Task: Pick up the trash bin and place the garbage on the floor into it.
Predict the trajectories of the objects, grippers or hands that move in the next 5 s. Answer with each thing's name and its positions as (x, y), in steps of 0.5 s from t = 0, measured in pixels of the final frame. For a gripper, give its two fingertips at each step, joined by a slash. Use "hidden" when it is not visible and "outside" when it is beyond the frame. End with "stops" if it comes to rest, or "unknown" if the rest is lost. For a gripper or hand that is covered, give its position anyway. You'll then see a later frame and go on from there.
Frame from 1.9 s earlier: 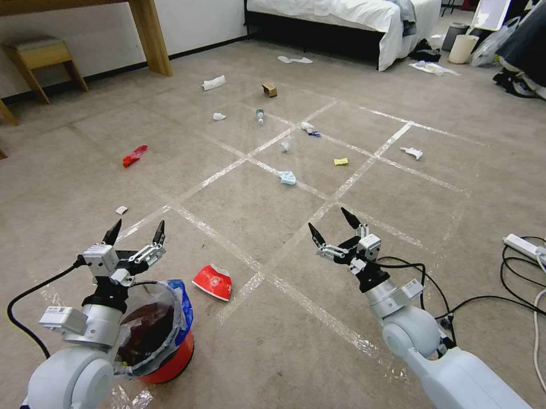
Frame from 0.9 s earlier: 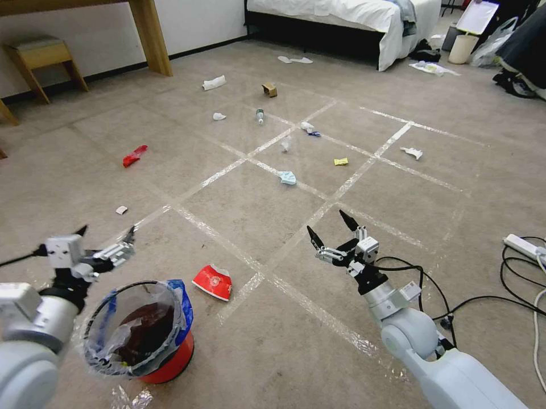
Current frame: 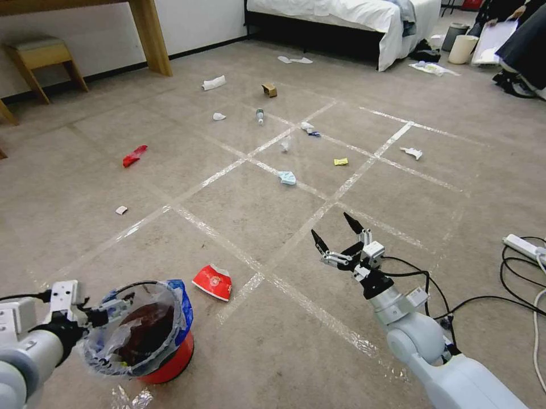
red trash bin with plastic liner: (141, 332) (141, 332) (141, 332) (141, 332) (141, 332) (141, 332) (141, 332) (141, 333) (140, 333) (144, 338) (151, 341)
robot's left gripper: (74, 285)/(123, 280) (97, 325)/(141, 317) (74, 323)/(120, 315) (65, 324)/(111, 314) (64, 330)/(108, 317) (72, 333)/(113, 319) (84, 337)/(122, 321) (87, 343)/(123, 327) (93, 347)/(120, 333) (111, 346)/(120, 341) (120, 355)/(120, 355)
robot's right gripper: (345, 213)/(313, 229) (349, 220)/(316, 237) (354, 221)/(321, 238) stops

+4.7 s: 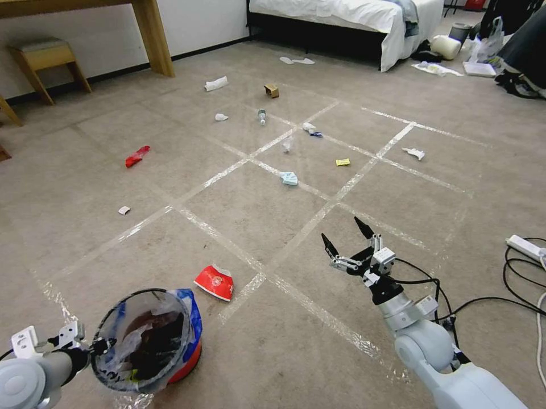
red trash bin with plastic liner: (147, 340) (154, 342) (145, 319) (138, 300) (134, 292) (131, 293) (128, 293) (128, 289) (127, 286) stops
robot's left gripper: (117, 350)/(119, 349) (120, 356)/(121, 356) (111, 338)/(111, 338) (103, 314)/(103, 314) (103, 315)/(103, 315) (100, 317)/(100, 317) (95, 316)/(95, 315) (91, 312)/(91, 312) (93, 309)/(93, 309) stops
robot's right gripper: (357, 220)/(324, 236) (355, 217)/(322, 233) (344, 209)/(313, 225) (318, 205)/(299, 227) (319, 216)/(304, 240) (322, 214)/(306, 238) (322, 213)/(306, 238) (317, 212)/(300, 234) (352, 186)/(322, 197) (363, 193)/(329, 206) (364, 193)/(330, 207)

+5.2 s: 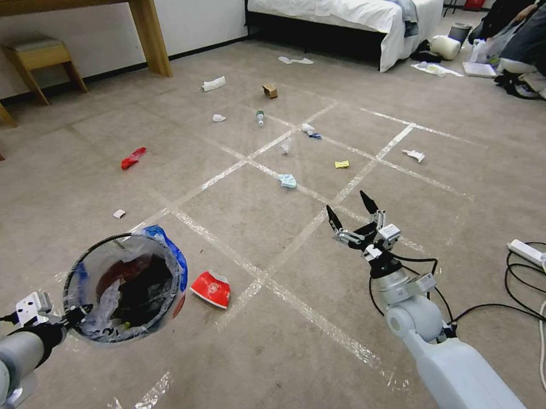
red trash bin with plastic liner: (125, 285) (124, 285) (123, 284) (107, 285) (97, 281) (93, 285) (98, 289) (100, 288) (103, 288) stops
flattened red paper cup: (212, 290) (209, 302) (207, 314) (206, 317) (206, 317) (206, 317) (206, 317) (206, 317) (206, 317) (206, 318) (204, 323)
robot's left gripper: (91, 307)/(91, 306) (89, 308)/(90, 308) (89, 307)/(89, 307) (65, 308)/(65, 307) (58, 303)/(58, 303) (57, 308)/(57, 308) (62, 312)/(63, 312) (65, 313)/(65, 312) (67, 311)/(67, 311) stops
robot's right gripper: (363, 194)/(329, 208) (355, 196)/(323, 211) (345, 203)/(314, 222) (280, 216)/(262, 245) (249, 241)/(235, 269) (218, 272)/(209, 303) (218, 282)/(208, 312) (222, 289)/(211, 318) (220, 294)/(210, 323) (218, 300)/(208, 326) (216, 311)/(211, 321)

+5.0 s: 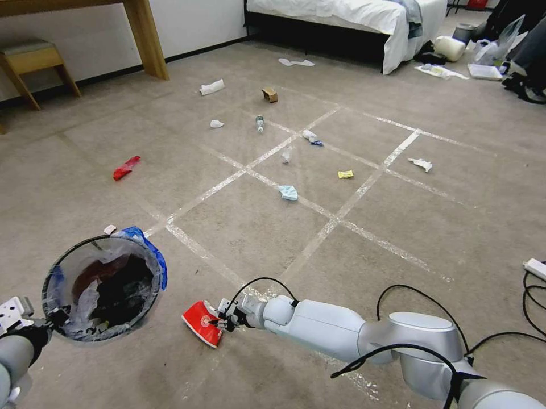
red trash bin with plastic liner: (105, 285) (103, 284) (104, 284) (113, 285) (125, 287) (124, 291) (125, 290) (125, 291) (125, 292) (127, 293) (130, 295)
flattened red paper cup: (204, 323) (206, 323) (207, 259) (174, 202) (116, 175) (96, 244) (110, 271) (125, 290) (144, 305) (147, 307) (150, 309)
robot's left gripper: (69, 308)/(69, 308) (68, 306)/(68, 306) (66, 306)/(66, 306) (82, 307)/(82, 307) (93, 310)/(93, 310) (90, 313)/(90, 313) (93, 312)/(93, 312) (91, 315)/(91, 315) (90, 316)/(90, 316) (90, 318)/(90, 318) (95, 319)/(95, 319)
robot's right gripper: (216, 311)/(211, 321) (214, 315)/(214, 315) (207, 262)/(207, 262) (228, 159)/(228, 159) (148, 176)/(147, 176) (127, 231)/(127, 231) (136, 262)/(136, 263) (131, 252)/(126, 271) (163, 158)/(139, 187) (283, 141)/(251, 151) (379, 173)/(342, 181)

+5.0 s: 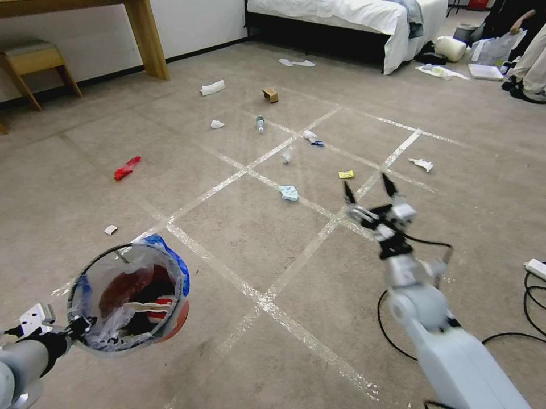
red trash bin with plastic liner: (130, 295) (133, 293) (136, 295) (133, 299) (131, 305) stops
flattened red paper cup: (150, 309) (156, 306) (157, 309) (153, 314) (152, 319) stops
robot's left gripper: (95, 319)/(95, 319) (100, 317)/(101, 317) (104, 318)/(104, 317) (99, 323)/(99, 323) (97, 332)/(97, 332) stops
robot's right gripper: (379, 173)/(342, 181) (432, 210)/(388, 215) (447, 225)/(400, 231) (424, 230)/(379, 237) (416, 231)/(372, 239) (410, 231)/(368, 240) (401, 233)/(360, 242) (400, 234)/(358, 244) stops

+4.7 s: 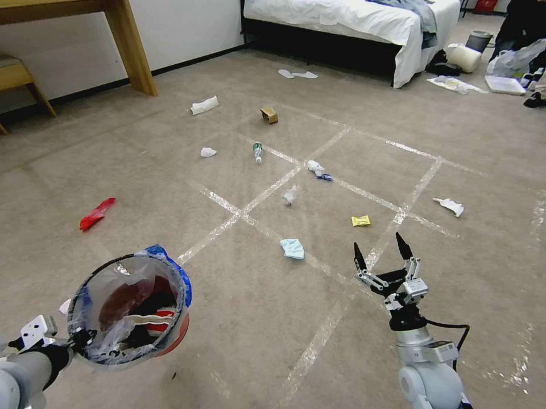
robot's left gripper: (95, 333)/(95, 333) (95, 331)/(96, 331) (95, 330)/(95, 330) (94, 330)/(95, 330) (94, 331)/(94, 331) (94, 331)/(94, 330) (96, 330)/(96, 329) (97, 325)/(97, 325) (106, 324)/(106, 324) (103, 330)/(104, 330) (101, 329)/(101, 329)
robot's right gripper: (398, 236)/(357, 245) (395, 236)/(354, 246) (392, 237)/(351, 246) (390, 237)/(350, 246) (393, 236)/(352, 246) (393, 237)/(352, 246) (388, 223)/(350, 238) (351, 256)/(335, 284) (346, 312)/(355, 350) (316, 330)/(329, 366) (305, 326)/(313, 360)

